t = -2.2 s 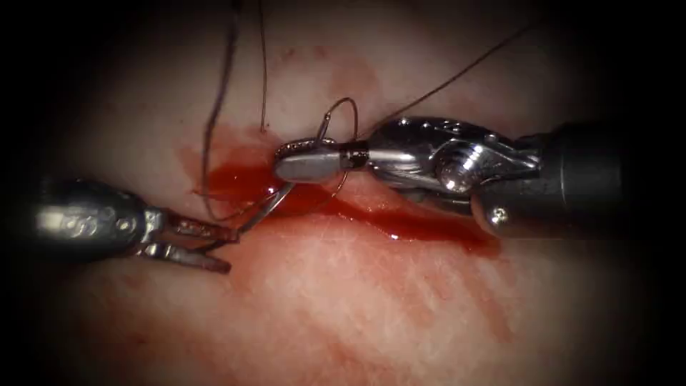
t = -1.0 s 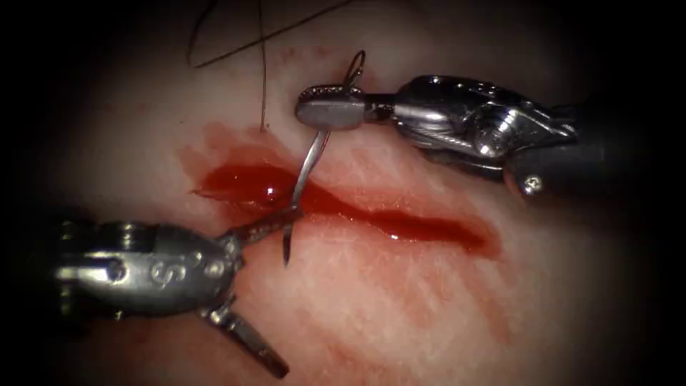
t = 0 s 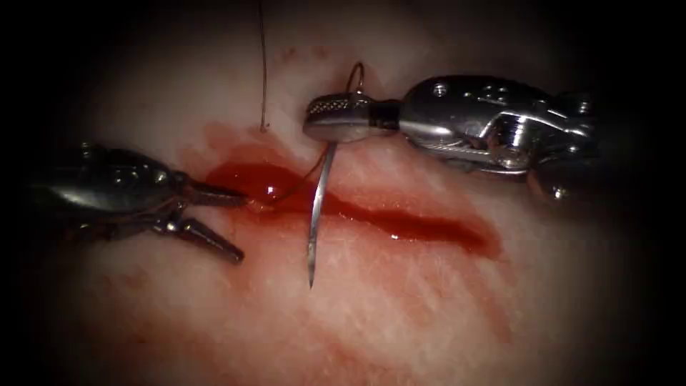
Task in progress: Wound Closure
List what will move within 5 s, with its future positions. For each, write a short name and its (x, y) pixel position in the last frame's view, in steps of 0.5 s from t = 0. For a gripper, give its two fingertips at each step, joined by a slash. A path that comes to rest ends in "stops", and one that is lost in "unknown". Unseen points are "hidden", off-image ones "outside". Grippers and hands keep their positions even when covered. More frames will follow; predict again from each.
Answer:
curved suture needle: (323, 187) (322, 193) (319, 202) (322, 204) (325, 206) (313, 191) (329, 212) (330, 212) (331, 210) (326, 206) (315, 202)
dark suture thread: (289, 107) (305, 172) (322, 172) (323, 172) (325, 172) (322, 168) (327, 172) (327, 172) (327, 170) (324, 169) (317, 168)
left gripper: (247, 199)/(242, 257) (252, 207)/(251, 249) (271, 251)/(272, 274) (264, 232)/(266, 249) (256, 213)/(259, 223) (249, 217)/(249, 225) (245, 227)/(244, 237) (245, 228)/(244, 238) (246, 222)/(246, 232) (246, 210)/(246, 219) (244, 196)/(242, 203)
right gripper: (307, 109)/(304, 128) (304, 115)/(301, 134) (299, 129)/(297, 147) (303, 130)/(301, 149) (307, 131)/(304, 150) (294, 117)/(292, 136) (310, 135)/(308, 154) (311, 135)/(309, 154) (310, 132)/(308, 152) (306, 129)/(303, 149) (296, 126)/(293, 145)

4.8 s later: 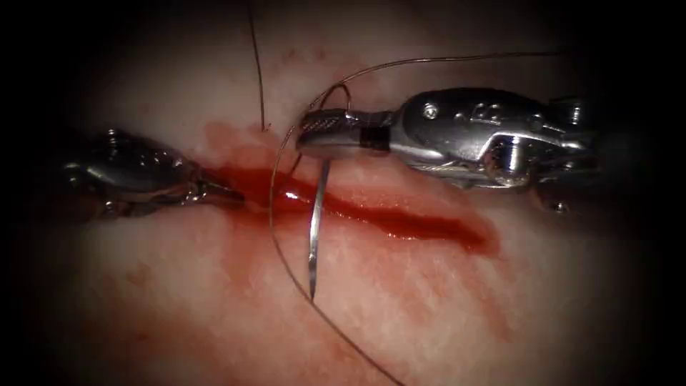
curved suture needle: (319, 203) (309, 200) (309, 202) (309, 197) (311, 170) (297, 138) (275, 127) (256, 137) (250, 153) (244, 165) (248, 167)
dark suture thread: (319, 168) (313, 168) (308, 167) (308, 166) (315, 166) (307, 158) (299, 151) (294, 154) (296, 162) (297, 167) (303, 168)
left gripper: (244, 196)/(244, 204) (242, 195)/(239, 202) (247, 185)/(242, 195) (248, 183)/(242, 194) (248, 185)/(238, 194) (243, 189)/(220, 196) (239, 193)/(209, 200) (235, 192)/(205, 200) (230, 191)/(204, 201) (218, 168)/(199, 199) (164, 176)/(151, 216)
right gripper: (300, 125)/(297, 145) (290, 127)/(287, 145) (290, 127)/(286, 146) (291, 123)/(287, 142) (292, 97)/(290, 115) (282, 67)/(279, 84) (263, 58)/(259, 73) (245, 70)/(241, 84) (236, 88)/(232, 102) (230, 101)/(224, 115) (233, 105)/(227, 120)

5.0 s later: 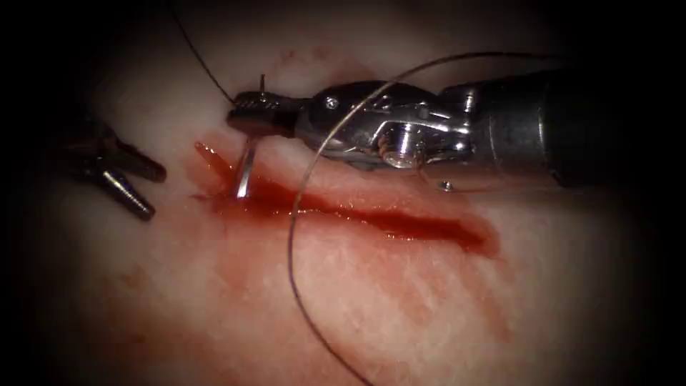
curved suture needle: (248, 167) (250, 164) (247, 172) (247, 172) (246, 172) (245, 176) (240, 183) (236, 191) (231, 219) (226, 251) (229, 236)
dark suture thread: (303, 168) (311, 162) (307, 172) (308, 174) (313, 175) (320, 179) (332, 169) (323, 160) (313, 162) stops
left gripper: (164, 176)/(151, 216) (208, 243)/(200, 289) (211, 249)/(203, 294) (212, 275)/(203, 322) (223, 302)/(214, 350) (227, 304)/(218, 349) (225, 306)/(216, 348) (222, 308)/(213, 349) (215, 305)/(206, 345) (206, 299)/(198, 339) (204, 295)/(195, 335)
right gripper: (233, 105)/(227, 120) (237, 96)/(233, 112) (228, 112)/(224, 129) (228, 112)/(225, 130) (227, 113)/(223, 130) (223, 118)/(220, 135) (216, 127)/(213, 144) (210, 134)/(207, 150) (203, 165)/(202, 179) (201, 198)/(198, 214) (222, 167)/(208, 200)

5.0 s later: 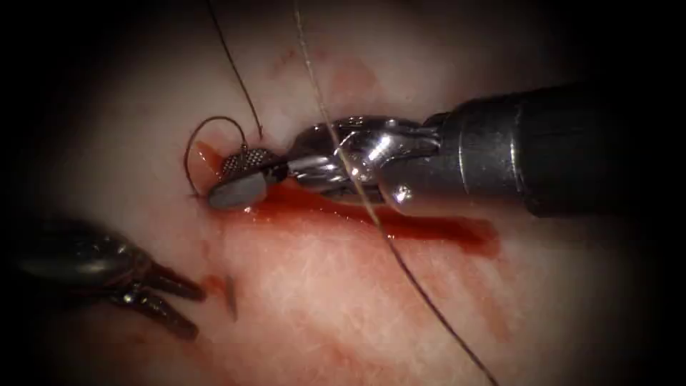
curved suture needle: (229, 236) (234, 230) (239, 224) (239, 226) (239, 230) (234, 239) (227, 262) (204, 279) (161, 284) (117, 289) (109, 242)
dark suture thread: (316, 164) (318, 164) (320, 164) (322, 164) (325, 164) (326, 164) (327, 165) (327, 170) (326, 178) (324, 187) (324, 184)
left gripper: (204, 295)/(195, 335) (213, 270)/(205, 319) (223, 245)/(215, 303) (237, 250)/(231, 301) (252, 262)/(249, 303) (261, 273)/(259, 304) (255, 291)/(251, 315) (228, 301)/(223, 320) (169, 301)/(163, 318) (109, 300)/(103, 316) (103, 240)/(93, 267)
right gripper: (222, 167)/(208, 200) (264, 152)/(254, 194) (306, 136)/(301, 187) (312, 134)/(307, 187) (310, 135)/(303, 189) (307, 136)/(301, 190) (305, 136)/(300, 190) (300, 144)/(295, 192) (289, 163)/(286, 195) (279, 183)/(277, 199) (241, 199)/(241, 211)

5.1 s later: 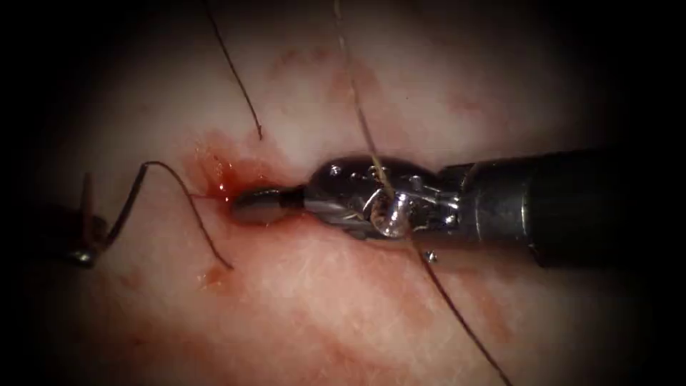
curved suture needle: (109, 231) (66, 187) (54, 150) hidden hidden hidden hidden hidden (107, 77) (168, 179) (112, 103)
dark suture thread: (324, 183) (289, 177) (282, 169) (285, 169) (286, 167) (288, 164) (288, 162) (287, 162) (286, 162) (238, 188) (245, 169)
left gripper: (104, 225)/(93, 255) (51, 180)/(45, 199) outside outside outside outside outside outside (107, 75)/(105, 90) (95, 184)/(94, 207) (62, 134)/(62, 147)
right gripper: (233, 202)/(233, 213) (233, 233)/(233, 242) (257, 241)/(256, 252) (243, 247)/(242, 256) (252, 239)/(251, 250) (263, 227)/(262, 237) (242, 224)/(230, 277) (217, 249)/(215, 262) (243, 263)/(242, 276) outside (246, 292)/(243, 364)

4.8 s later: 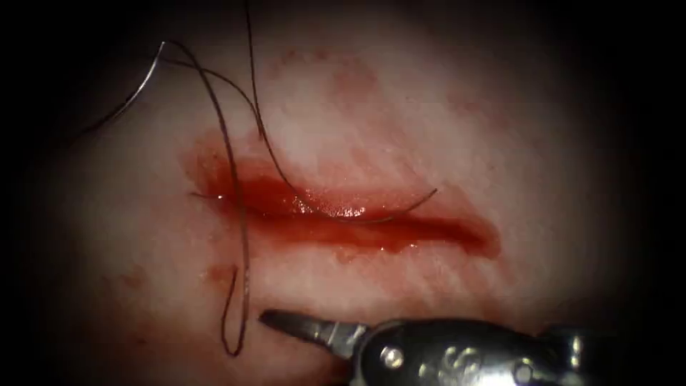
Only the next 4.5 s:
curved suture needle: (116, 109) (107, 94) (111, 102) (115, 110) (103, 91) (92, 70) (94, 70) (96, 70) (101, 76) (74, 164)
dark suture thread: (247, 172) (242, 164) (235, 184) (229, 204) (277, 176) (327, 148) (328, 162) (329, 177) (341, 186) (330, 216)
right gripper: (260, 316)/(263, 385) (224, 256)/(213, 332) outside outside outside (268, 265)/(259, 342) (273, 311)/(268, 356) (278, 357)/(277, 371) outside (544, 236)/(536, 346)

